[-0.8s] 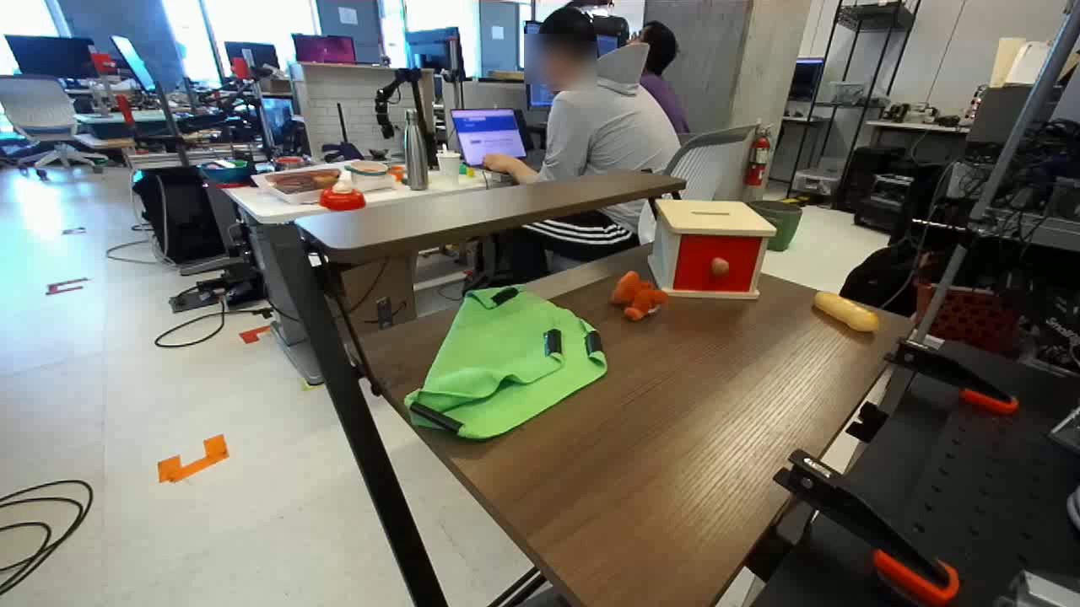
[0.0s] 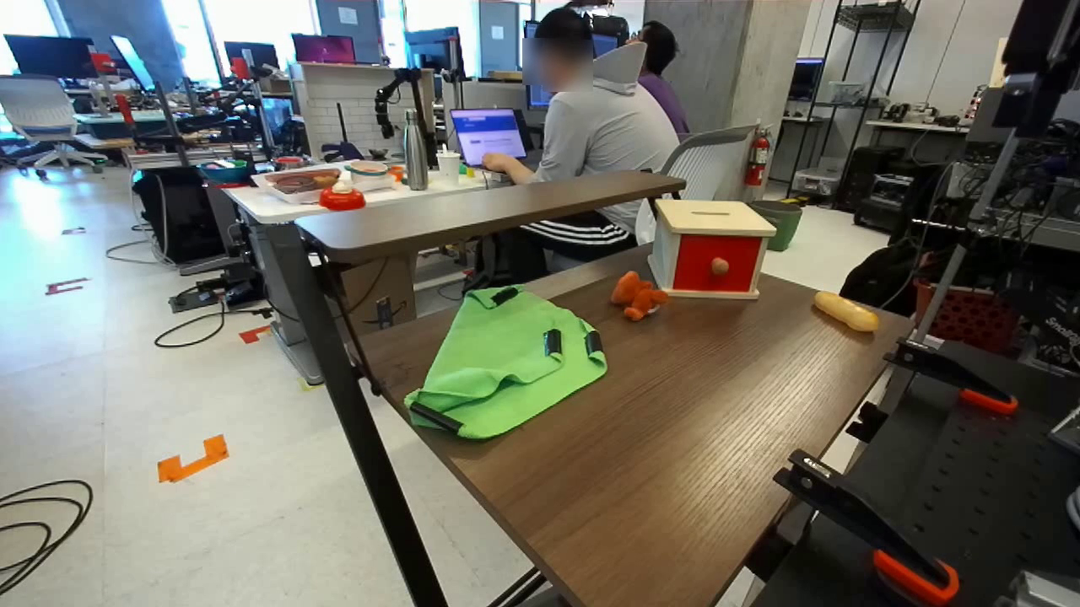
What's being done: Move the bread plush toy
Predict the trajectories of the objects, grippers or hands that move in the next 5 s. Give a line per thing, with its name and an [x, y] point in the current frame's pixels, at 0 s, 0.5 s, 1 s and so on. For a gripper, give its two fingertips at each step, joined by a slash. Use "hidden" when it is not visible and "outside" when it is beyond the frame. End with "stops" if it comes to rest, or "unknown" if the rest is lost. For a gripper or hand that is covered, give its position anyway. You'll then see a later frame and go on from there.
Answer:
bread plush toy: [847, 312] [847, 312] [847, 312] [847, 312] [847, 312] [849, 310] [861, 300] [858, 289] [793, 284] [725, 296] [685, 324]
gripper: [1031, 138]/[1011, 130] [968, 194]/[939, 199] [942, 234]/[905, 240] [902, 268]/[865, 276] [883, 298]/[845, 310] [871, 315]/[855, 321] [877, 305]/[864, 310] [892, 293]/[882, 301] [817, 286]/[809, 296] [732, 306]/[723, 316] [694, 339]/[684, 349]

